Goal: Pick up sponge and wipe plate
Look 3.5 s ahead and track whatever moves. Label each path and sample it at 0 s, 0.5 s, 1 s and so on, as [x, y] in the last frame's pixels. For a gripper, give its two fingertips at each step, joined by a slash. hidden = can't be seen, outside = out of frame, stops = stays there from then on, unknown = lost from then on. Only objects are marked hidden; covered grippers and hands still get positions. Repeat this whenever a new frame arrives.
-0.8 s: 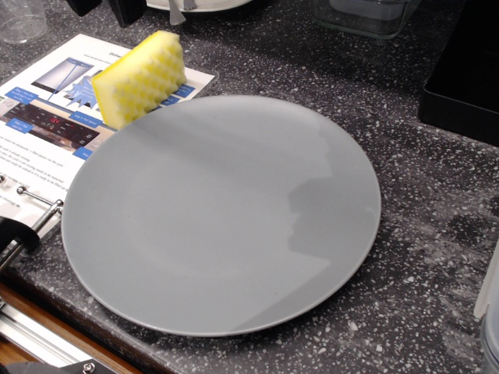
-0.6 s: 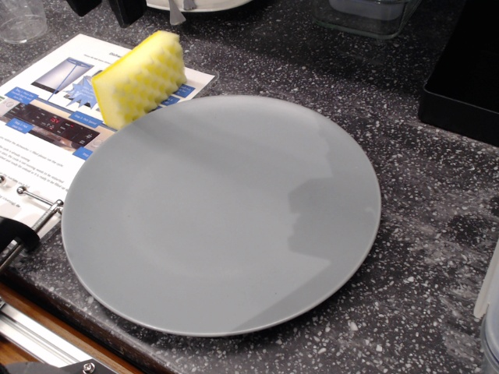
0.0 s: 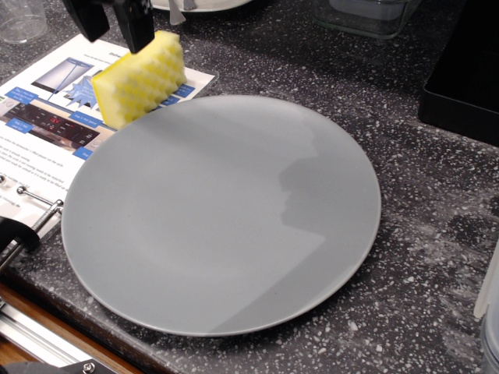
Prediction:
yellow sponge: [140, 79] [140, 79] [137, 78] [141, 74] [151, 81] [163, 101] [170, 117] [198, 143]
black robot gripper: [92, 41]/[135, 53] [87, 57]/[131, 72] [93, 66]/[134, 84] [106, 68]/[135, 82] [117, 75]/[136, 88] [127, 95]/[142, 109] [136, 117]/[150, 131] [164, 139]/[178, 154]

